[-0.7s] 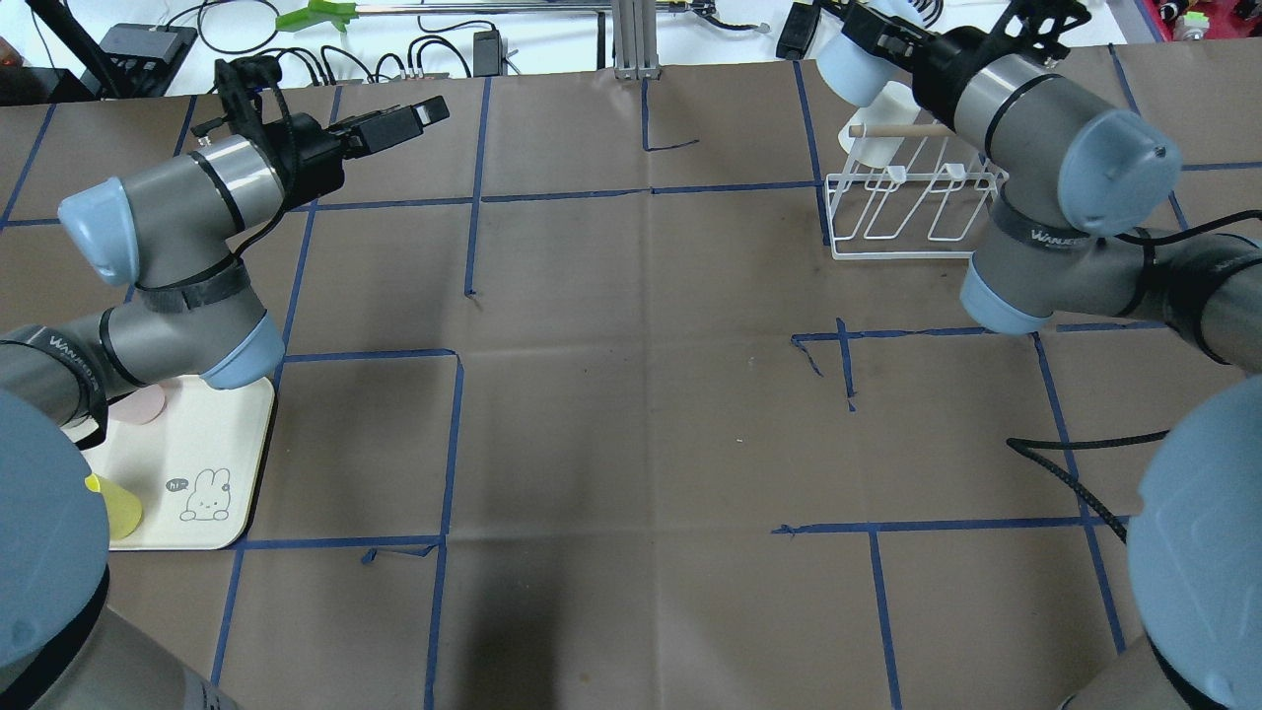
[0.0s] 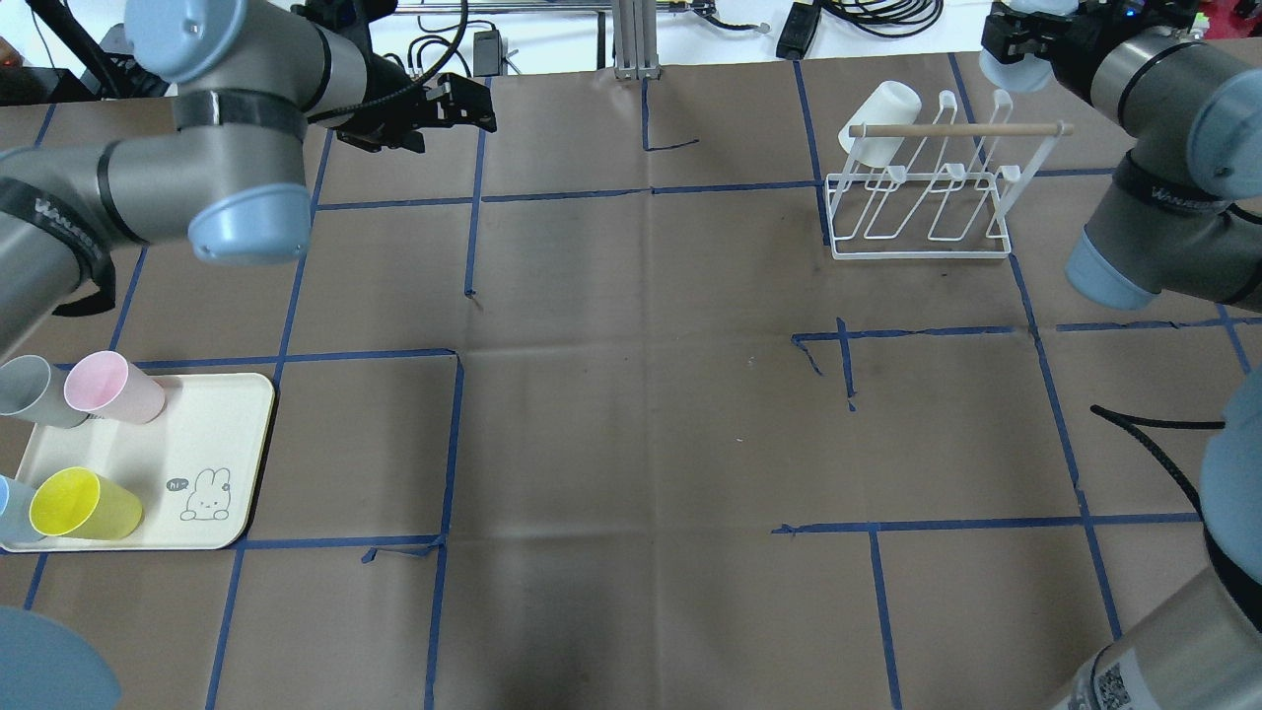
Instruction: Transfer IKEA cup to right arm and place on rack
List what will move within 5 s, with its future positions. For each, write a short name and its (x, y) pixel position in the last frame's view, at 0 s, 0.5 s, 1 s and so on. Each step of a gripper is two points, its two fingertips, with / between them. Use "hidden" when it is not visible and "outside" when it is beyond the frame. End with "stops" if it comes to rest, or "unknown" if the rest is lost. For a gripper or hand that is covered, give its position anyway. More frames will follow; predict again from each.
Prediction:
light blue cup: (1023, 43) (1035, 50) (1035, 57) (1023, 68) (1011, 84) (985, 125) stops
robot's left gripper: (424, 144)/(489, 125) (335, 159)/(423, 149) (279, 208)/(379, 203) (285, 229)/(384, 226) (287, 222)/(386, 219) (286, 222)/(385, 219) (285, 221)/(384, 221) (291, 227)/(389, 228) (297, 232)/(393, 233) (297, 231)/(393, 232) (287, 229)/(384, 232)
robot's right gripper: (995, 8)/(1051, 0) (1008, 29)/(1062, 19) (1007, 34)/(1060, 25) (994, 45)/(1045, 37) (986, 54)/(1036, 46) (978, 58)/(1046, 55) (982, 45)/(1052, 44) (991, 46)/(1063, 55) (947, 107)/(1028, 113) (876, 143)/(968, 148) (887, 180)/(989, 187)

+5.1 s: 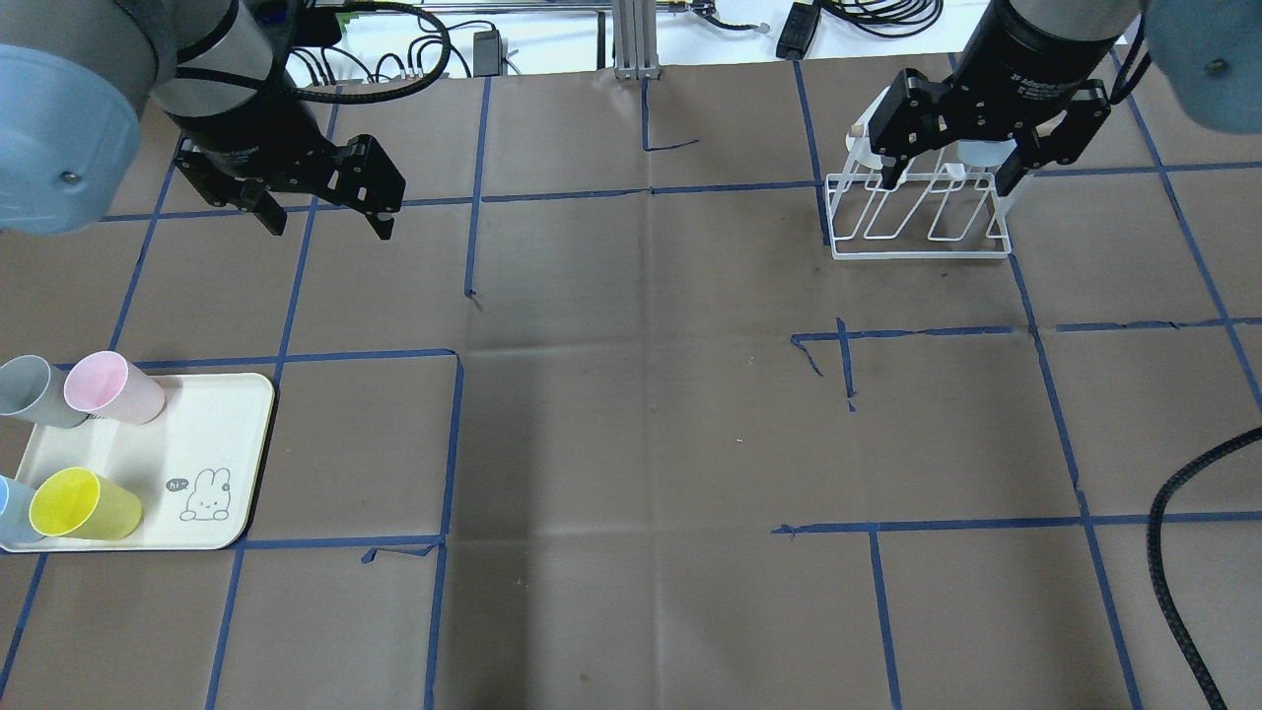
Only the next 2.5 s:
robot's right gripper: (889, 186)/(992, 193) (879, 242)/(984, 252) (854, 268)/(957, 277) stops

